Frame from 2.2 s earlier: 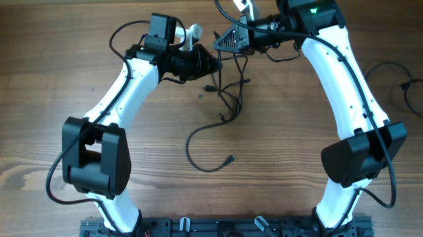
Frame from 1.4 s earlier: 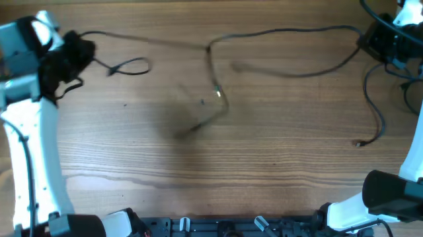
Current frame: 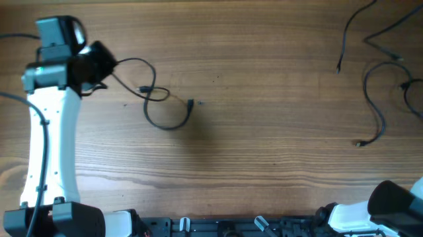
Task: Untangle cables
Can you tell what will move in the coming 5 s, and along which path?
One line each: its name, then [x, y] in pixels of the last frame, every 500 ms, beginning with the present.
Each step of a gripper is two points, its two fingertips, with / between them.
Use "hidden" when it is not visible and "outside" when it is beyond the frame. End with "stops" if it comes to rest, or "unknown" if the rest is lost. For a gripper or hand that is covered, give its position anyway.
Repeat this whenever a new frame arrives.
black USB cable: [151, 95] [182, 100] [187, 100] [188, 100] [179, 102] [175, 100] [174, 99] [174, 99] [205, 87] [305, 61] [370, 86]
black USB cable: [378, 30] [391, 24] [385, 43] [381, 57] stops
robot's left gripper: [113, 62]/[113, 62] [174, 67]/[175, 67] [180, 65]/[180, 65] [186, 62]/[191, 58] [160, 79]/[186, 60] [91, 99]/[113, 71] [52, 105]/[71, 74] [45, 111]/[63, 79] [52, 107]/[69, 77] [128, 76]/[155, 59] [177, 76]/[207, 67]
robot's right gripper: outside outside [397, 22]/[416, 49] [315, 25]/[338, 37] [281, 33]/[305, 39] [235, 50]/[260, 47] [147, 100]/[163, 88] [130, 124]/[139, 115] [168, 68]/[169, 67] [392, 6]/[392, 6] outside

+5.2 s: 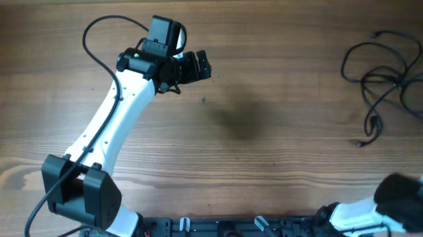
black USB cable: [391, 94] [371, 92] stops
robot's left gripper: [179, 77]/[210, 68] [180, 75]/[210, 66] [180, 75]/[210, 66] [180, 75]/[210, 66] [180, 75]/[210, 66] [180, 75]/[210, 66] [180, 75]/[210, 66] [180, 75]/[210, 66] [178, 74]/[209, 66] [124, 45]/[164, 39] [93, 92]/[131, 86]
robot's right gripper: outside [375, 56]/[391, 74] [346, 32]/[375, 43] [314, 58]/[353, 61] [317, 51]/[357, 53] [311, 108]/[350, 105] [300, 121]/[335, 119] stops

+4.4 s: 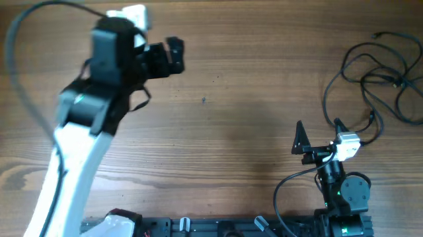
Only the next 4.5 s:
robot's left gripper: [143, 48]/[181, 43] [92, 79]/[131, 73] [100, 117]/[135, 114] [108, 124]/[140, 121] [111, 128]/[143, 124] stops

